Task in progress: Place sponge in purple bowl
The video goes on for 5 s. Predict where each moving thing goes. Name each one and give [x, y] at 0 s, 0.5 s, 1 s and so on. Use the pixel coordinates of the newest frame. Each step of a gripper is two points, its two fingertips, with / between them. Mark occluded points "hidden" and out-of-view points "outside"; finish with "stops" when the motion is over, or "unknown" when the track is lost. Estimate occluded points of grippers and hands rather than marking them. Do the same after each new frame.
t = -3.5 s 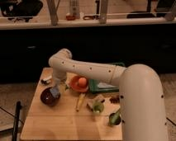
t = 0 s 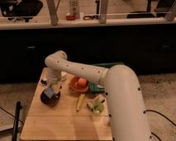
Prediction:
blue sponge: [49, 92] [48, 93] [48, 93] [49, 95] [50, 97] stops
robot's right gripper: [52, 90]/[51, 90] [51, 93]/[47, 89] [55, 97]/[44, 87] [57, 97]/[44, 86] [56, 97]/[43, 86] [57, 97]/[43, 85] [57, 96]/[44, 85] stops

